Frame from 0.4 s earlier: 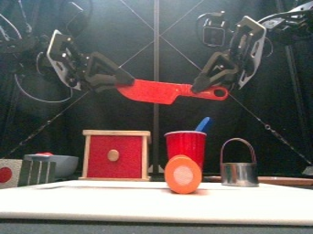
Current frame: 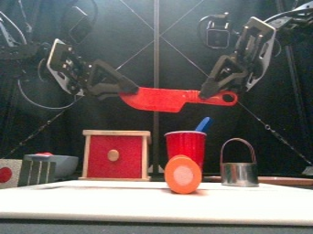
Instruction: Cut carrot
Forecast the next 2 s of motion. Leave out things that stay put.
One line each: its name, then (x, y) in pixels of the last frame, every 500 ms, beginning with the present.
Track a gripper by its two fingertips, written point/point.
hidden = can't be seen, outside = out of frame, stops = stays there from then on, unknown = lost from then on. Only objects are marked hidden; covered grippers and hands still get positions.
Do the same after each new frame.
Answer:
red plastic knife: (173, 99) (198, 111) (201, 120) (204, 128) (206, 135)
left gripper: (138, 90)/(135, 92) (155, 105)/(151, 106) (156, 114)/(152, 114) (157, 122)/(153, 123) (158, 129)/(154, 129)
right gripper: (201, 97)/(201, 94) (240, 106)/(236, 105) (244, 115)/(240, 113) (249, 124)/(244, 121) (252, 131)/(247, 128)

